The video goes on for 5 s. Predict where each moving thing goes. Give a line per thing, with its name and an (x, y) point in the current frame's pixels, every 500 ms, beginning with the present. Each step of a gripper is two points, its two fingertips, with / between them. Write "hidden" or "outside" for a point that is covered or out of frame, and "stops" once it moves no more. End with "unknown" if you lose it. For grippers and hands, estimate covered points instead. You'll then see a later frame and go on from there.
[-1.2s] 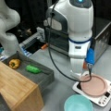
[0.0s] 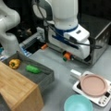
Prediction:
orange toy carrot: (67, 56) (53, 58) (45, 63) (41, 67) (37, 71) (36, 73) (36, 74) stops
gripper: (71, 58)/(65, 55) (57, 60)/(51, 57) (49, 65)/(44, 62) (46, 69)/(41, 67) (42, 73)/(37, 70) (39, 73)/(34, 71) (42, 75)/(31, 69) (42, 72)/(32, 66) (44, 65)/(37, 56) (45, 59)/(47, 49) (50, 54)/(57, 45)

